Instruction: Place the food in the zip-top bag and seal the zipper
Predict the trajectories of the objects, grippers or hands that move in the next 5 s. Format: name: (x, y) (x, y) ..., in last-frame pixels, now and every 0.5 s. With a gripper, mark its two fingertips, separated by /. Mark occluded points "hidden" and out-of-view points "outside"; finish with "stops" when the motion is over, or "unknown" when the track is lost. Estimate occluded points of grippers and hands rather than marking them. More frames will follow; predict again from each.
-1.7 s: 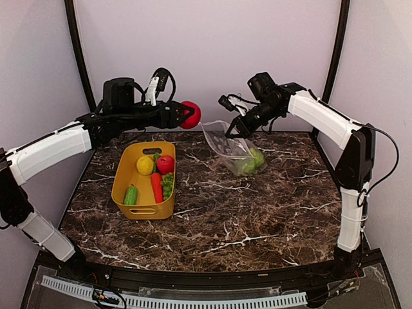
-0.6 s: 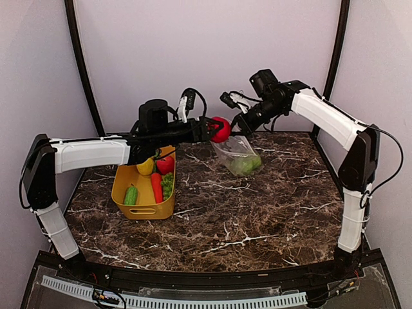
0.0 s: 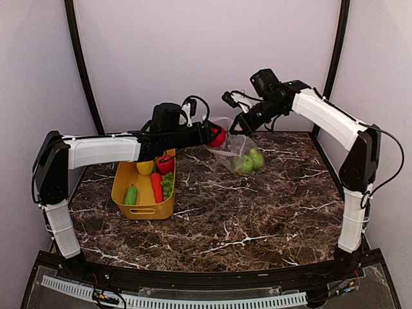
clear zip-top bag: (235, 147) (235, 146) (236, 146) (245, 132) (234, 136) (223, 147) (223, 148) (222, 149) (223, 149) (242, 127) (240, 140)
red tomato: (214, 136) (219, 140) (233, 149) (243, 140) (232, 149) (217, 163) (216, 165) (216, 166) (216, 166) (230, 147) (240, 149)
green cucumber: (131, 196) (131, 196) (131, 196) (131, 196) (131, 196) (131, 196) (131, 196) (131, 196) (131, 196) (135, 182) (146, 162)
green apple: (244, 165) (243, 164) (245, 165) (252, 154) (239, 160) (228, 172) (227, 173) (227, 173) (227, 173) (244, 153) (249, 160)
green pear: (256, 159) (257, 161) (257, 161) (263, 150) (249, 157) (236, 167) (235, 168) (235, 169) (235, 169) (248, 148) (259, 154)
robot's left gripper: (205, 134)/(220, 130) (208, 129)/(225, 123) (207, 126)/(224, 121) (181, 116)/(201, 117) (146, 151)/(168, 153) (129, 173)/(149, 176) (127, 187)/(142, 191) (125, 195)/(138, 199) (128, 197)/(137, 199) (133, 175)/(142, 178) (142, 158)/(151, 159)
robot's right gripper: (231, 132)/(231, 132) (229, 131)/(229, 131) (230, 130)/(230, 130) (260, 105)/(260, 104) (232, 119)/(232, 118) (228, 126)/(228, 126) (228, 126)/(228, 126) (226, 129)/(226, 129) (226, 129)/(226, 129) (256, 98)/(257, 98) (236, 128)/(236, 128)

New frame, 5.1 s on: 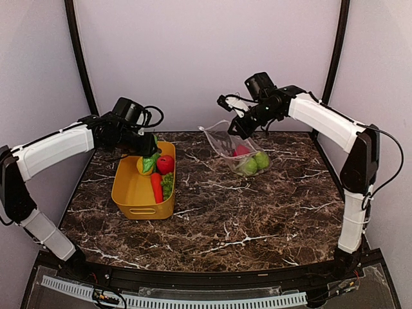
clear zip-top bag: (236, 149) (233, 149) (235, 151) (234, 149) (232, 148) (231, 147) (240, 142) (255, 131) (247, 145) (245, 148) (245, 150)
red tomato: (241, 153) (242, 153) (239, 155) (233, 159) (231, 161) (234, 161) (246, 150) (270, 129) (258, 149) stops
green cucumber: (150, 156) (175, 121) (207, 124) (215, 125) (218, 133) (220, 159) (233, 153) (254, 137) (244, 156) (242, 159) (241, 159)
green apple: (248, 166) (245, 166) (243, 167) (237, 168) (234, 170) (234, 171) (246, 162) (267, 144) (257, 163) (255, 166) (255, 167)
green pear: (261, 160) (258, 160) (255, 161) (250, 164) (248, 168) (248, 169) (260, 159) (281, 141) (271, 158) stops
robot's left gripper: (147, 149)/(156, 150) (175, 113)/(182, 112) (209, 118)/(215, 118) (212, 119)/(219, 121) (208, 119)/(219, 121) (210, 119)/(223, 122) (200, 101)/(214, 106) (165, 159)/(185, 165) (151, 170)/(165, 167) (160, 184)/(171, 181) (163, 182)/(172, 179)
robot's right gripper: (230, 132)/(230, 132) (222, 133)/(223, 133) (223, 134)/(223, 134) (223, 128)/(223, 128) (224, 125)/(224, 125) (225, 125)/(225, 125) (256, 105)/(256, 105) (248, 115)/(248, 115) (240, 130)/(240, 130) (239, 133)/(239, 133) (238, 135)/(238, 135)

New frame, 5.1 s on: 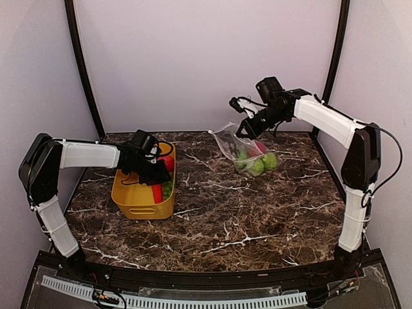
clear zip-top bag: (245, 150) (244, 151) (244, 151) (244, 150) (243, 149) (239, 147) (233, 148) (231, 152) (235, 138) (239, 147) (237, 144)
red tomato: (257, 150) (257, 150) (257, 150) (257, 149) (257, 150) (251, 153) (240, 161) (236, 169) (240, 156) (248, 167) (244, 165)
green cucumber: (241, 160) (241, 160) (241, 160) (242, 159) (241, 159) (237, 159) (224, 162) (219, 167) (224, 153) (227, 165) (225, 162)
green grape bunch: (167, 185) (167, 185) (167, 184) (167, 159) (175, 128) (203, 101) (225, 105) (227, 112) (225, 124) (234, 160) (231, 157)
green apple: (255, 167) (255, 167) (255, 167) (255, 166) (254, 166) (251, 165) (236, 170) (227, 175) (236, 165) (237, 176) (236, 173)
green pear: (269, 161) (269, 161) (269, 161) (269, 161) (269, 161) (265, 162) (250, 171) (241, 183) (250, 168) (254, 181) (252, 176)
robot's left gripper: (164, 181)/(171, 179) (167, 180)/(171, 179) (168, 179)/(169, 179) (164, 150)/(165, 149) (167, 115)/(168, 115) (199, 85)/(199, 85) (224, 97)/(225, 97) (224, 101)/(224, 101) (219, 112)/(219, 112) (222, 100)/(231, 100) (195, 97)/(208, 101)
robot's right gripper: (237, 136)/(238, 135) (236, 137)/(236, 136) (236, 137)/(236, 137) (236, 137)/(236, 137) (236, 134)/(236, 134) (234, 129)/(234, 129) (232, 119)/(232, 119) (233, 115)/(233, 115) (238, 114)/(238, 114) (238, 114)/(238, 114) (242, 114)/(242, 114)

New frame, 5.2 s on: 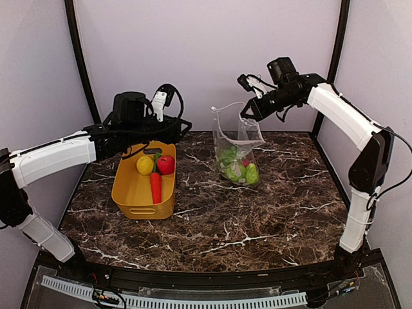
clear zip-top bag: (237, 144) (241, 146) (243, 146) (247, 144) (247, 146) (247, 147) (245, 150) (241, 152) (238, 152) (238, 152) (242, 152)
red tomato: (243, 165) (243, 167) (245, 167) (251, 166) (251, 168) (252, 168) hidden hidden hidden hidden hidden
green cucumber: (224, 162) (225, 165) (226, 165) (232, 164) (232, 166) (233, 166) (231, 170) (227, 173) stops
green grape bunch: (230, 156) (231, 159) (234, 160) (239, 159) (238, 160) (239, 160) (237, 164) (233, 167) stops
orange carrot with green leaves: (156, 180) (156, 180) (156, 180) (156, 180) (155, 180) (153, 181) (154, 156) (170, 125) (201, 113) (222, 104) (227, 105)
green apple: (236, 172) (238, 175) (240, 175) (246, 174) (246, 176) (247, 176) (246, 180) (242, 183) stops
green pear: (252, 174) (253, 174) (256, 174) (261, 174) (262, 176) (263, 176) (261, 179) (257, 180) stops
robot's left gripper: (175, 121)/(190, 125) (154, 149)/(169, 151) (154, 154)/(170, 156) (152, 161)/(168, 165) (140, 175)/(155, 176) (149, 181)/(160, 179) (148, 164)/(158, 161) (166, 122)/(173, 123) (206, 106)/(213, 111) (221, 98)/(229, 101) (222, 103)/(231, 103)
robot's right gripper: (242, 115)/(242, 115) (248, 118)/(248, 118) (250, 119)/(250, 118) (252, 116)/(252, 115) (252, 117)/(252, 117) (251, 118)/(251, 118) (250, 122)/(251, 122) (244, 122)/(244, 122) stops

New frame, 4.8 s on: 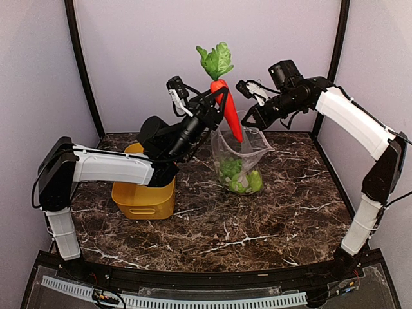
clear zip-top bag: (239, 152) (245, 153) (247, 149) (245, 144) (244, 150) (241, 156) (240, 155) (250, 140) (250, 137) (254, 136) (258, 152)
red tomato: hidden hidden (250, 165) hidden (248, 156) (247, 155) (248, 156) hidden hidden hidden (275, 157)
green cucumber: (225, 174) (230, 171) (231, 168) (227, 165) (232, 164) (233, 164) (233, 162) (237, 154) (229, 156) (234, 152) (256, 155)
green grape bunch: (230, 169) (235, 167) (237, 165) (233, 163) (236, 161) (237, 160) (237, 159) (242, 151) (237, 154) (241, 149) (254, 153)
orange carrot with green leaves: (223, 92) (233, 120) (236, 143) (239, 140) (236, 151) (232, 162) (233, 161) (253, 150) (261, 144) (263, 141) (246, 160)
green apple: (239, 184) (244, 181) (246, 177) (243, 175) (246, 173) (247, 173) (248, 171) (257, 162) (252, 162) (254, 160) (267, 169)
green pear: (254, 181) (260, 178) (262, 175) (258, 173) (260, 168) (261, 167) (262, 165) (269, 157) (261, 157) (262, 157) (282, 167)
robot's left gripper: (219, 89)/(226, 90) (226, 115)/(235, 115) (225, 116)/(242, 117) (196, 89)/(211, 88) (215, 127)/(228, 124) (220, 155)/(226, 152) (210, 155)/(211, 155) (219, 99)/(219, 98) (221, 137)/(228, 133) (216, 138)/(225, 133) (226, 163)/(235, 158)
robot's right gripper: (242, 124)/(243, 124) (243, 123)/(243, 123) (244, 119)/(244, 119) (247, 117)/(247, 117) (246, 113)/(246, 113) (231, 133)/(231, 132) (229, 135)/(229, 135) (255, 110)/(255, 110) (246, 114)/(246, 114) (263, 109)/(263, 109) (243, 132)/(243, 132)

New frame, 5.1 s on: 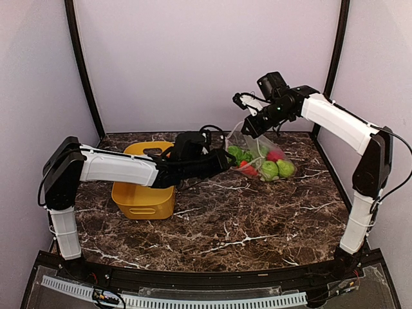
clear zip-top bag: (259, 154) (256, 156) (257, 158) (249, 156) (242, 155) (255, 146) (250, 150) (262, 131) (247, 152) (245, 144) (246, 128)
red tomato: (275, 157) (271, 158) (270, 158) (261, 161) (245, 163) hidden (247, 161) hidden (248, 169) (246, 160) (243, 149)
green cucumber: (259, 156) (255, 158) (253, 159) (243, 162) (228, 170) (240, 165) (232, 167) (251, 149) (232, 173) (227, 162) (226, 143)
green grape bunch: (256, 153) (252, 155) (251, 156) (242, 160) (231, 168) (246, 163) (238, 167) (257, 149) (236, 172) (232, 160) (231, 140)
orange carrot with green leaves: (243, 163) (242, 162) (245, 159) (238, 140) (240, 136) (258, 144) (252, 136) (263, 137) (251, 150) (251, 138) (253, 118)
green apple: (268, 170) (266, 171) (265, 171) (255, 174) (243, 177) (255, 169) (250, 174) (266, 153) (246, 179) (241, 171) (239, 156)
green pear: (285, 168) (282, 168) (280, 169) (271, 172) (258, 175) (268, 164) (263, 172) (279, 149) (262, 177) (256, 174) (251, 164)
robot's left gripper: (225, 164)/(235, 159) (237, 155)/(238, 155) (243, 138)/(244, 138) (242, 108)/(242, 108) (247, 102)/(247, 102) (247, 129)/(247, 129) (252, 115)/(252, 115) (242, 123)/(259, 126) (221, 153)/(235, 152) (232, 141)/(233, 141) (236, 91)/(236, 91)
robot's right gripper: (242, 132)/(243, 132) (240, 136)/(240, 136) (241, 135)/(241, 135) (240, 126)/(240, 125) (243, 118)/(243, 118) (253, 113)/(253, 113) (255, 109)/(255, 109) (256, 103)/(256, 103) (253, 117)/(253, 117) (251, 119)/(251, 119) (266, 95)/(266, 95)

